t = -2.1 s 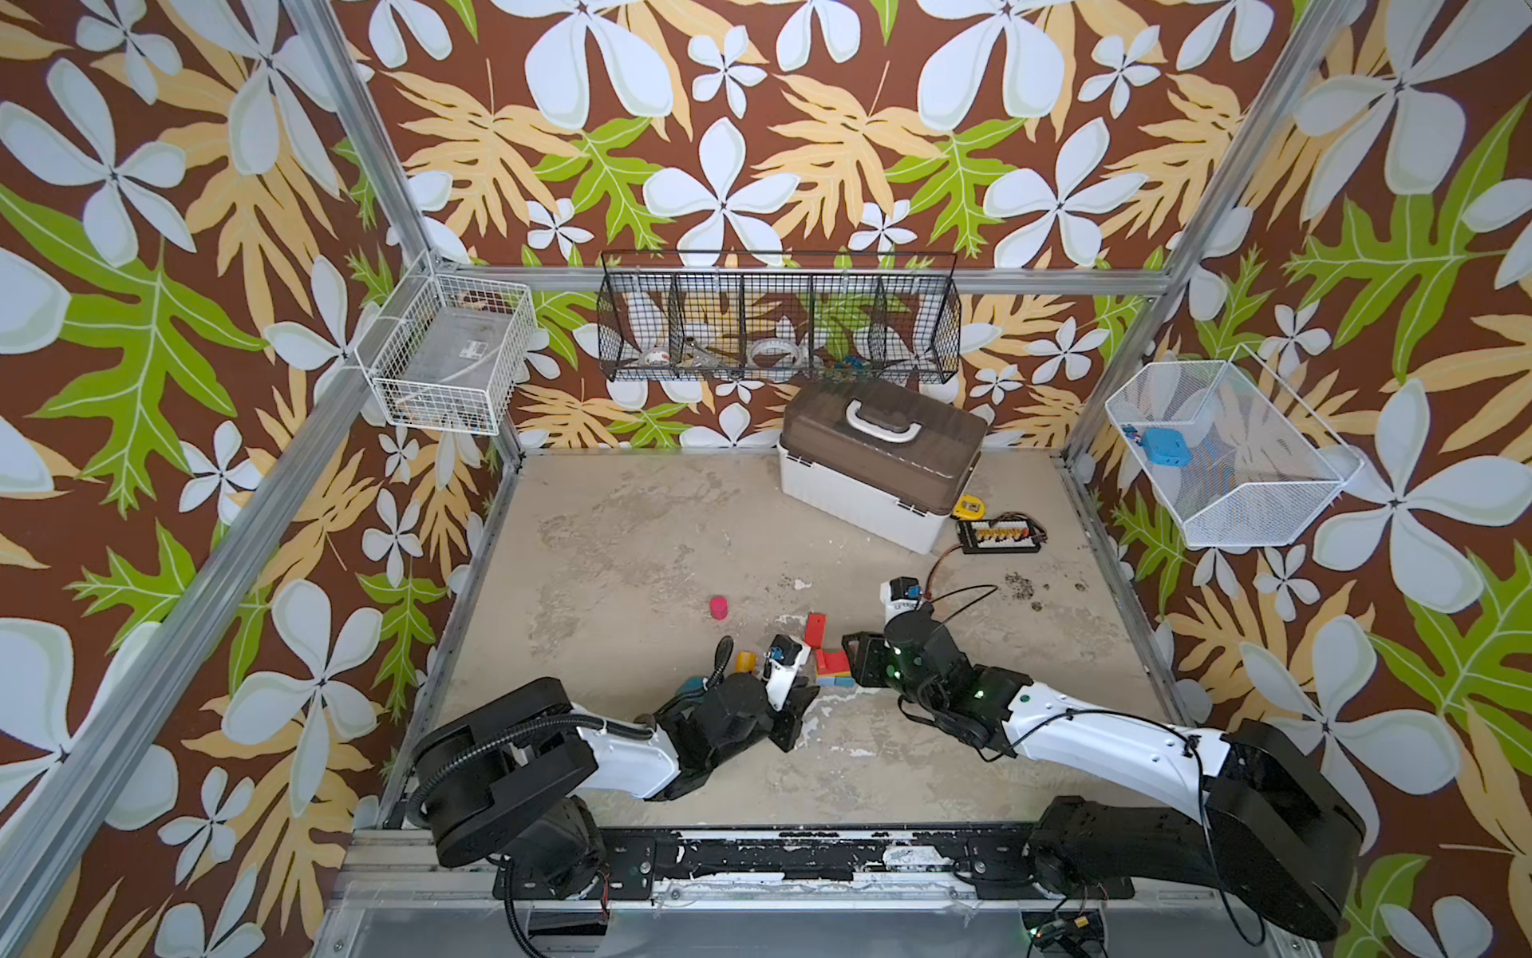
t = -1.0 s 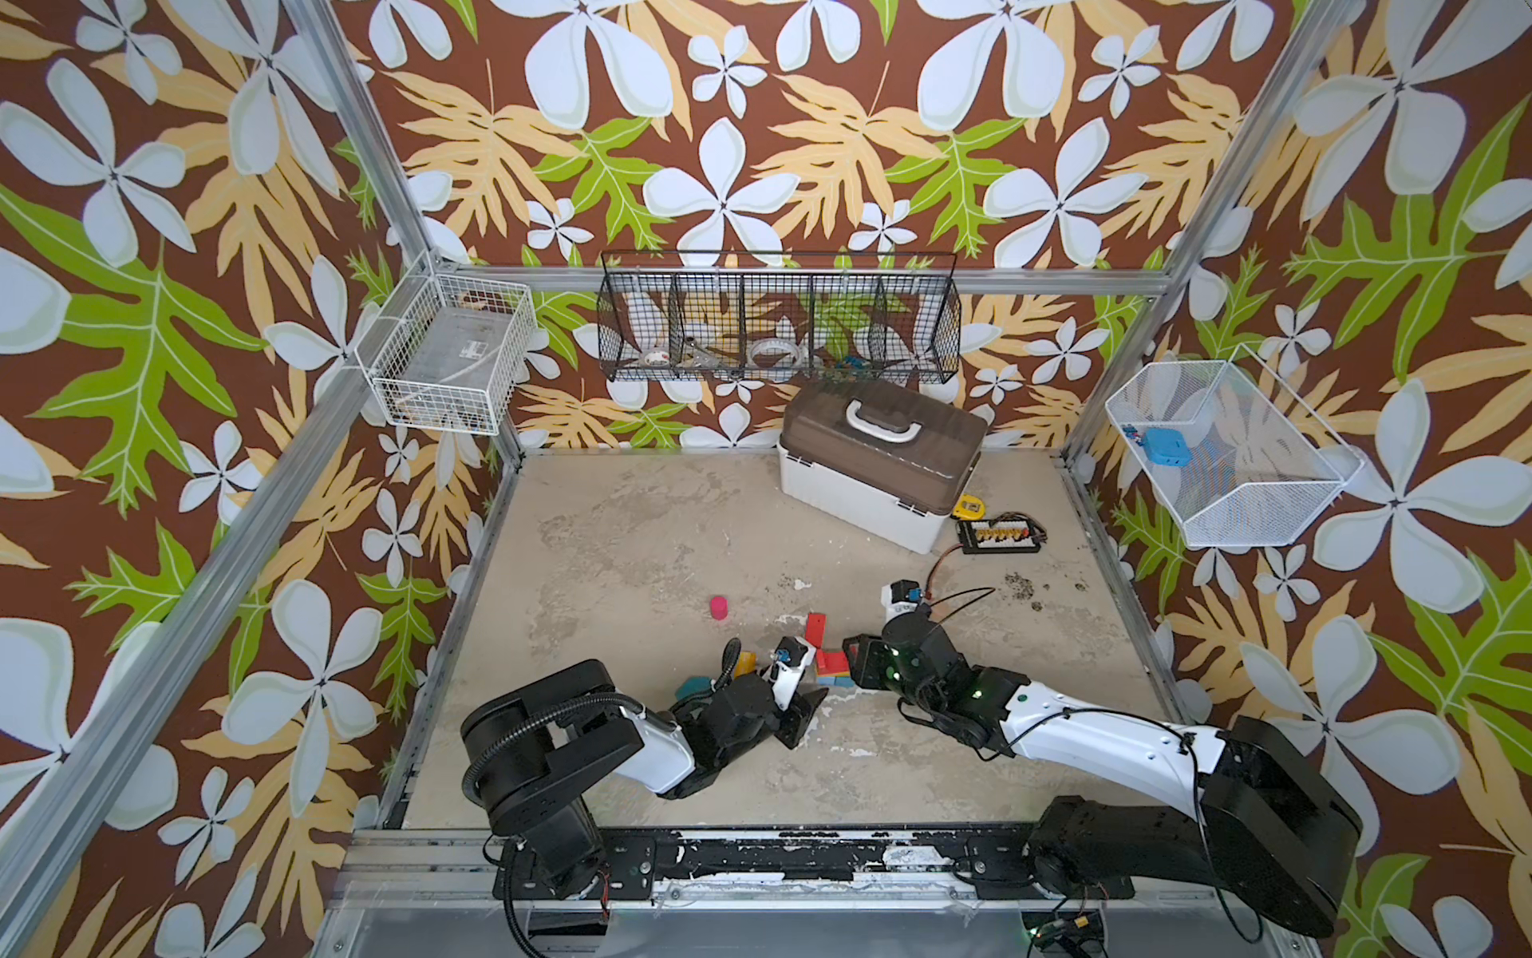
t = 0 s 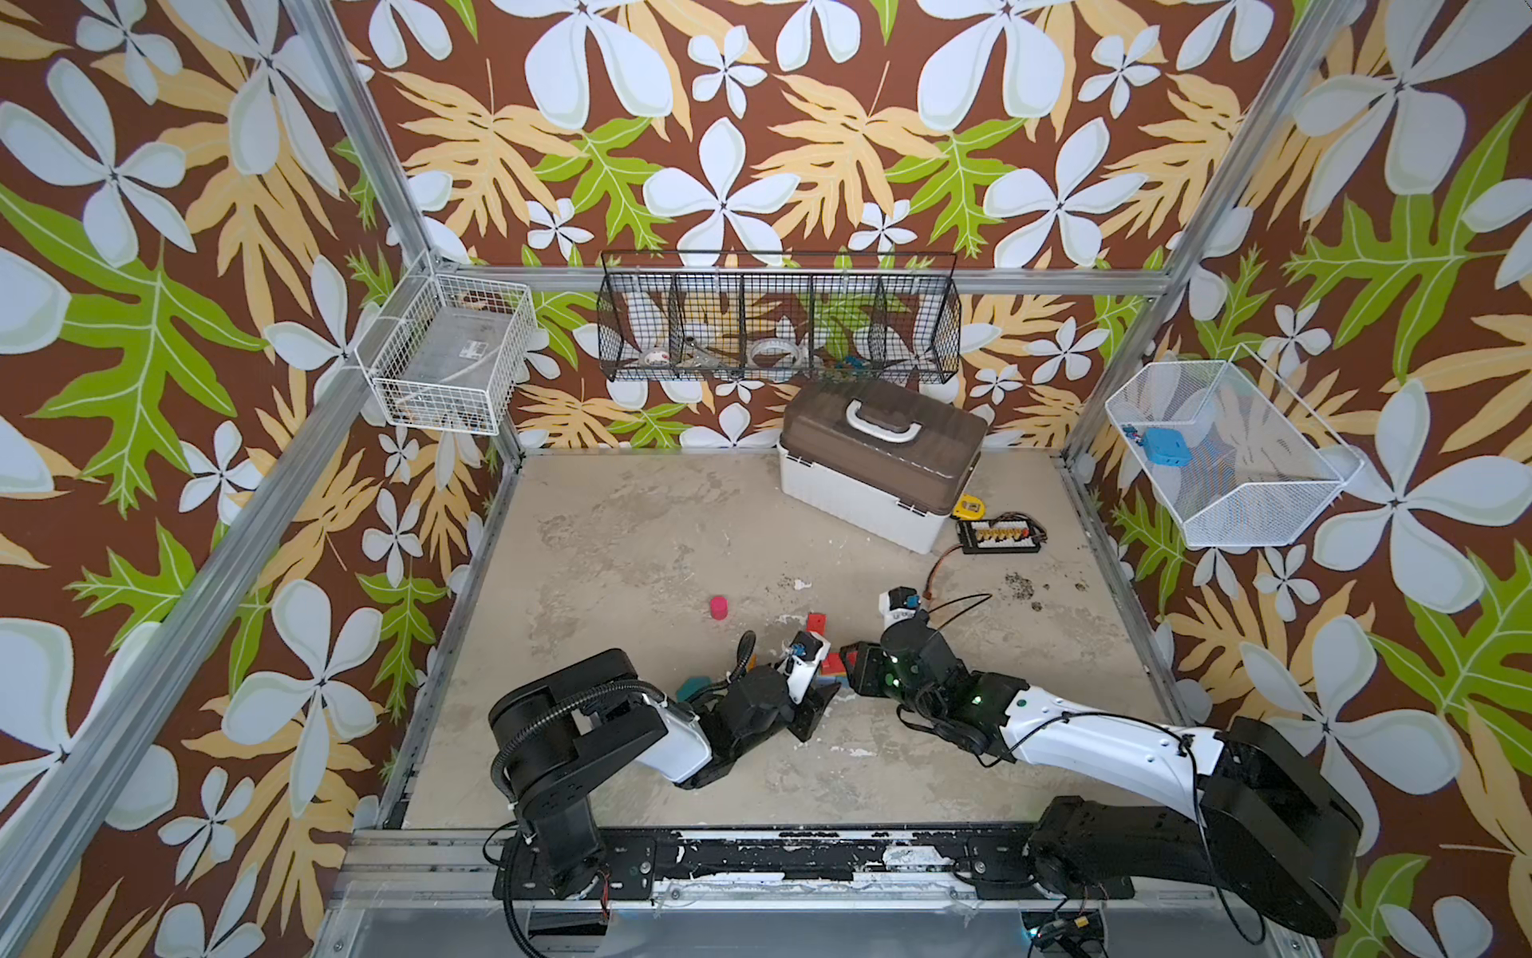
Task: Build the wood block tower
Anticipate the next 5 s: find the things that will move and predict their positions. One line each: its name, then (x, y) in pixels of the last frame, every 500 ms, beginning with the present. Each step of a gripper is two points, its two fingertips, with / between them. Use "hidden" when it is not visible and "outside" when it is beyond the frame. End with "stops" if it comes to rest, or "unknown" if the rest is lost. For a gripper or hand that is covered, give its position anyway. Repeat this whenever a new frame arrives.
robot's left gripper: (817, 667)/(838, 685) (817, 666)/(838, 684) (812, 661)/(834, 678) (805, 655)/(828, 671) (797, 644)/(820, 661) (664, 613)/(703, 611) (619, 633)/(656, 623) (615, 645)/(655, 633) stops
robot's right gripper: (841, 652)/(863, 654) (839, 654)/(860, 657) (842, 655)/(864, 659) (843, 654)/(865, 658) (849, 648)/(871, 652) (847, 602)/(879, 604) (786, 579)/(828, 572) (742, 613)/(780, 599) (758, 616)/(793, 603) (792, 625)/(834, 614) (790, 629)/(813, 624)

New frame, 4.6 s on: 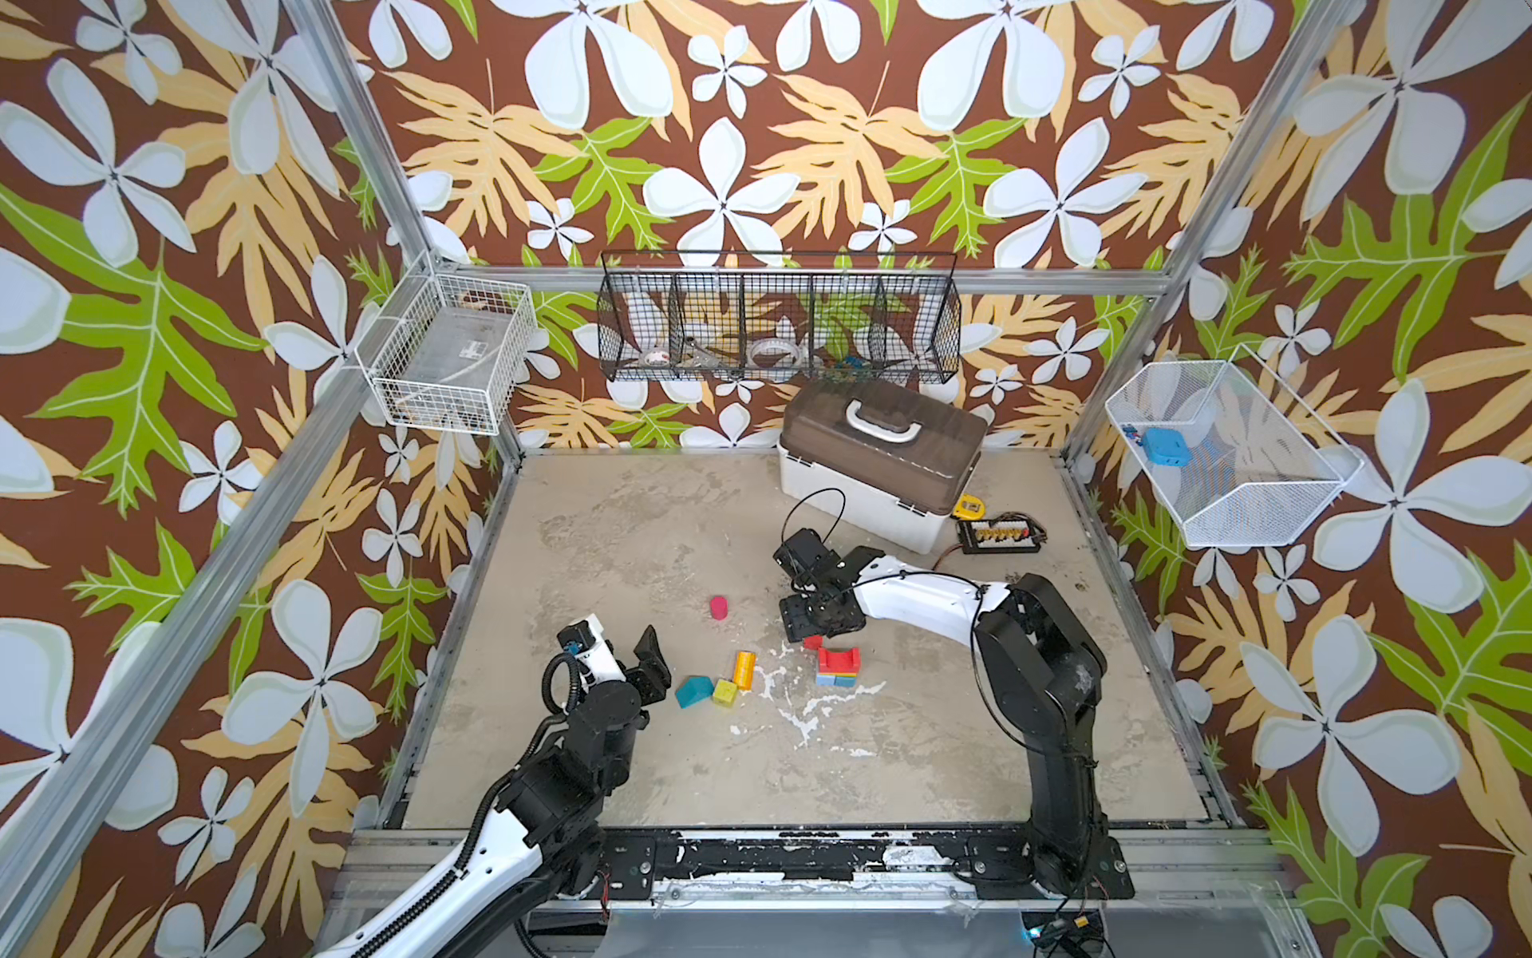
red rectangular block: (814, 630) (814, 631) (814, 632) (812, 630) (809, 625) hidden (829, 616) (835, 656) stops
robot's right gripper: (792, 627)/(831, 617) (787, 628)/(810, 622) (789, 630)/(814, 621) (791, 634)/(808, 627) (786, 599)/(796, 595) (825, 534)/(837, 529) (820, 636)/(824, 622) (829, 666)/(828, 653) (842, 662)/(840, 650) (830, 652)/(828, 639) (830, 656)/(828, 643)

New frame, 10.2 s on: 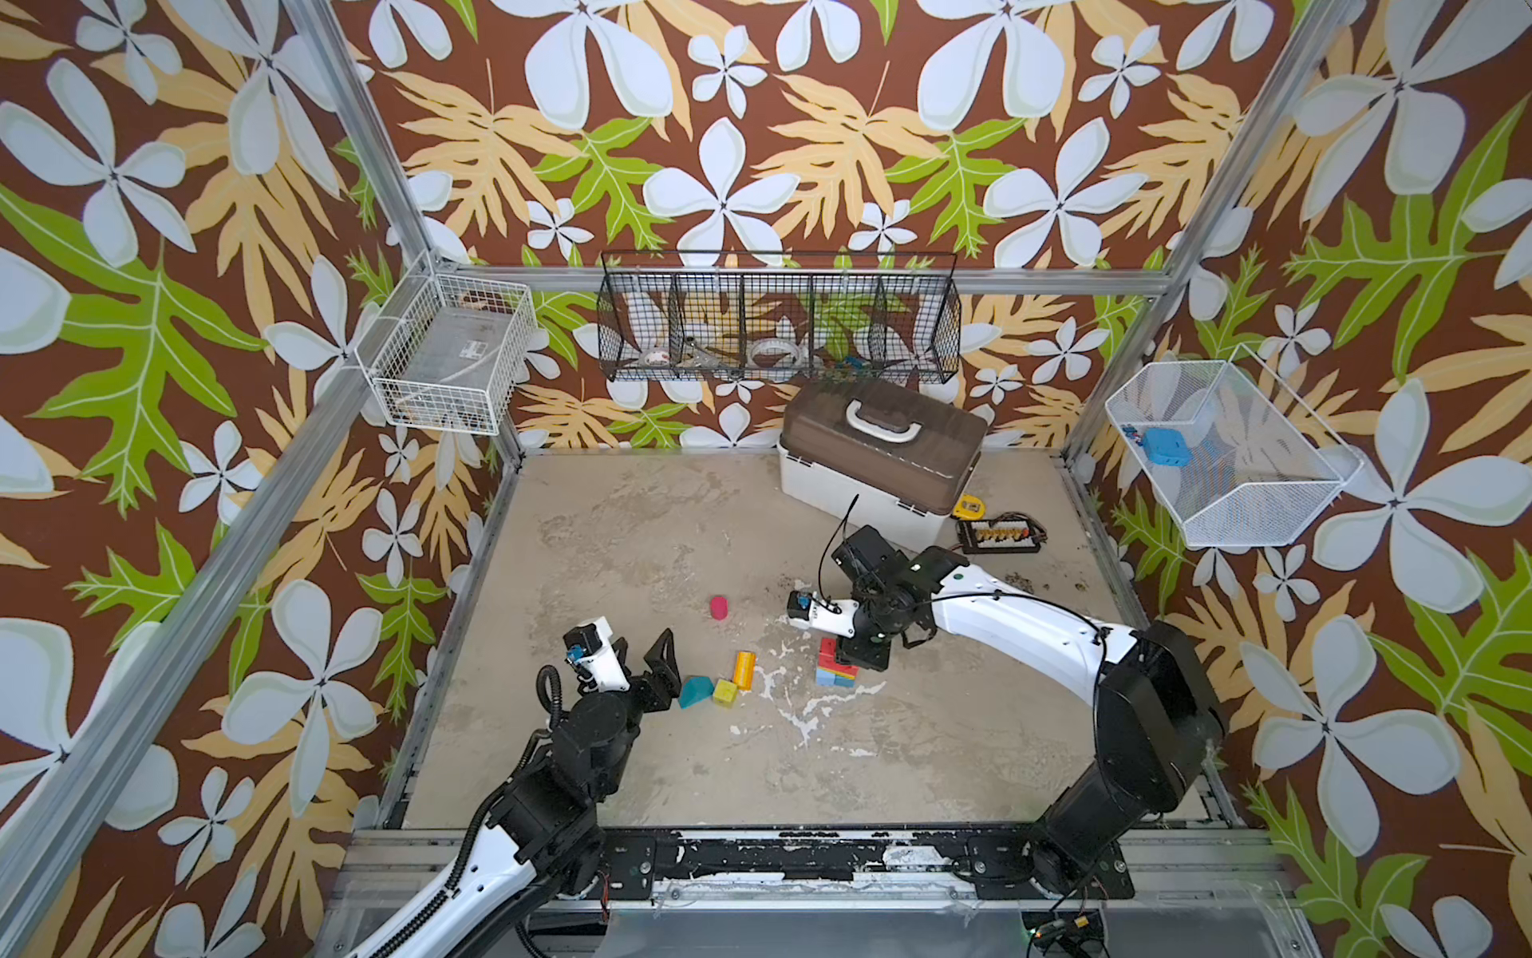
robot's left gripper: (626, 641)/(671, 633) (627, 641)/(671, 633) (627, 641)/(671, 633) (698, 678)/(734, 686) (748, 669)/(781, 689) (762, 659)/(795, 678) (766, 656)/(798, 675) (768, 655)/(799, 674) (771, 654)/(801, 673) (768, 645)/(799, 660) (760, 607)/(792, 614)
robot's right gripper: (839, 662)/(842, 644) (841, 667)/(845, 644) (842, 644)/(851, 614) (882, 662)/(904, 647) (895, 675)/(911, 669) (879, 687)/(889, 681) (861, 686)/(869, 681) (849, 689)/(857, 683) (848, 682)/(857, 677) (868, 679)/(873, 676) (881, 672)/(886, 670)

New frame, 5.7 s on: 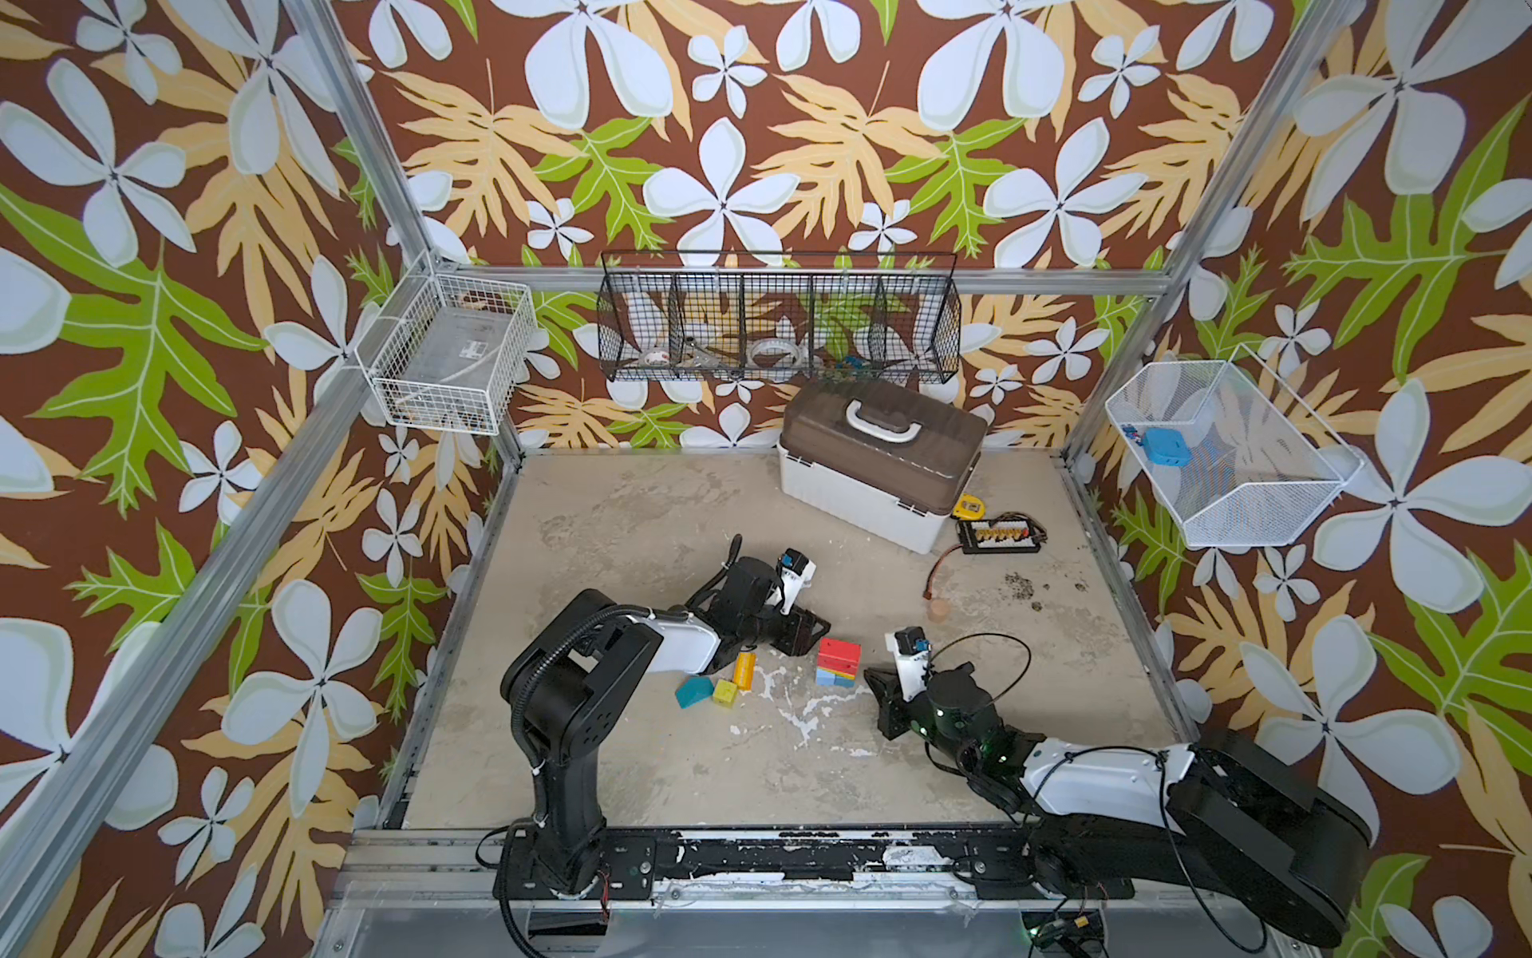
robot's left gripper: (806, 614)/(830, 627) (808, 624)/(830, 637) (807, 627)/(829, 641) (805, 631)/(827, 645) (806, 632)/(827, 646) (805, 633)/(826, 648) (787, 613)/(811, 625) (751, 663)/(775, 675) (767, 664)/(795, 682) (769, 660)/(806, 687) (785, 659)/(819, 687)

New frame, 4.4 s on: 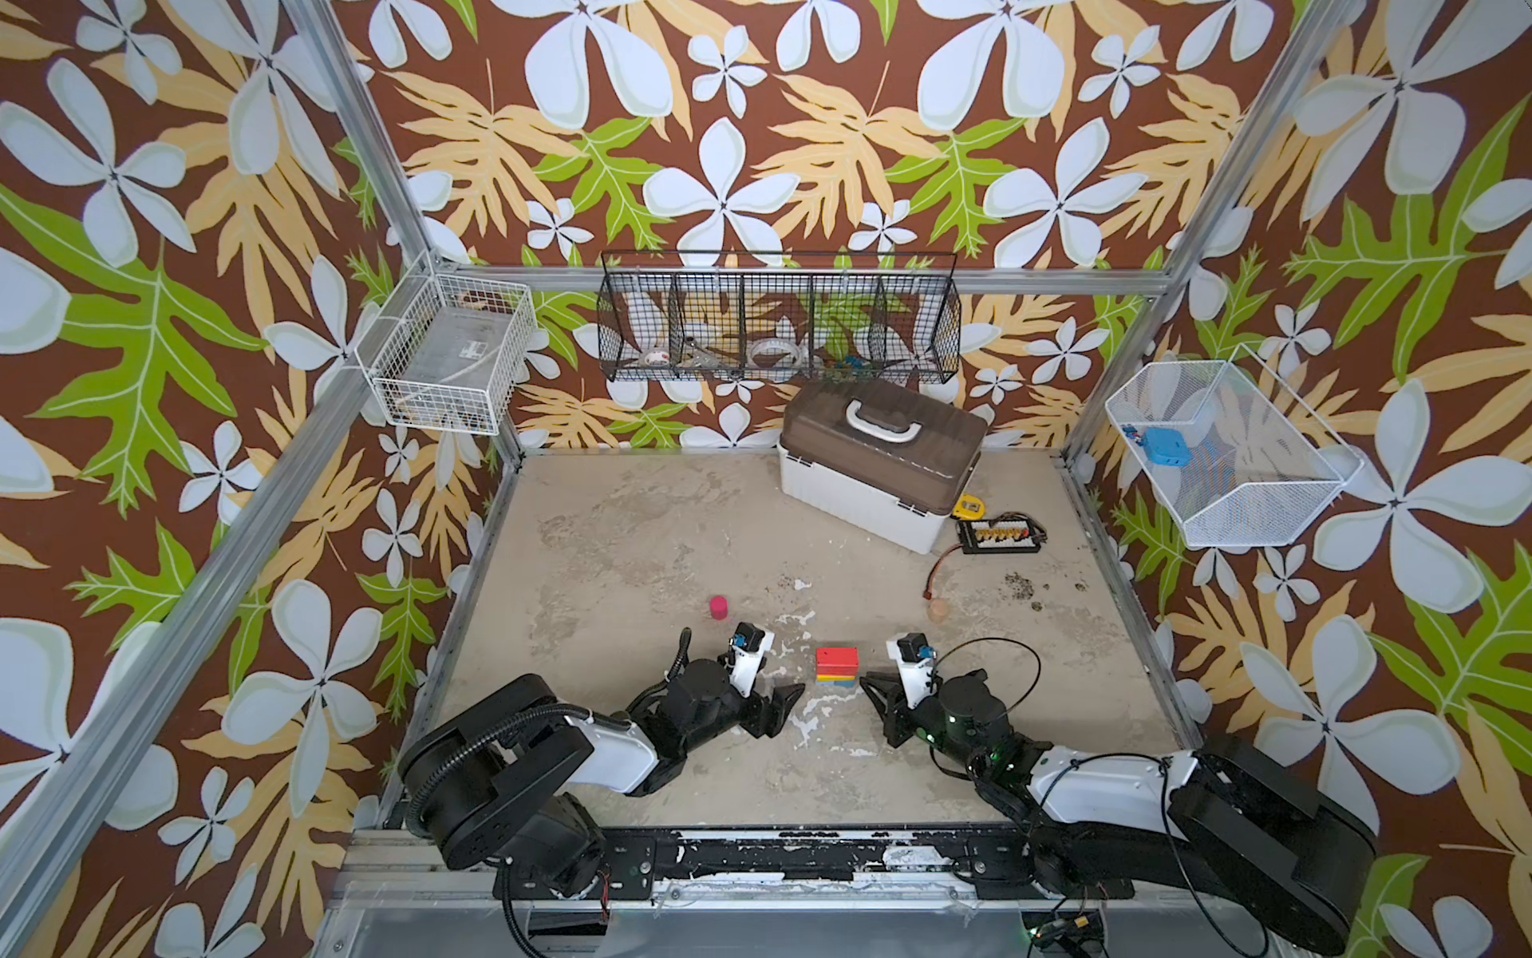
robot's left gripper: (766, 661)/(803, 687) (782, 659)/(818, 687) (795, 657)/(824, 681) (797, 658)/(825, 682) (800, 655)/(826, 677) (802, 656)/(828, 679) (805, 657)/(828, 678) (807, 657)/(830, 678) (811, 657)/(833, 677) (807, 657)/(829, 679) (777, 630)/(804, 646)
robot's right gripper: (861, 681)/(867, 677) (861, 680)/(867, 676) (862, 679)/(867, 676) (861, 679)/(866, 676) (861, 679)/(866, 676) (862, 680)/(867, 677) (851, 689)/(858, 684) (849, 683)/(855, 679) (851, 681)/(856, 678) (859, 681)/(865, 678) (896, 665)/(905, 663)

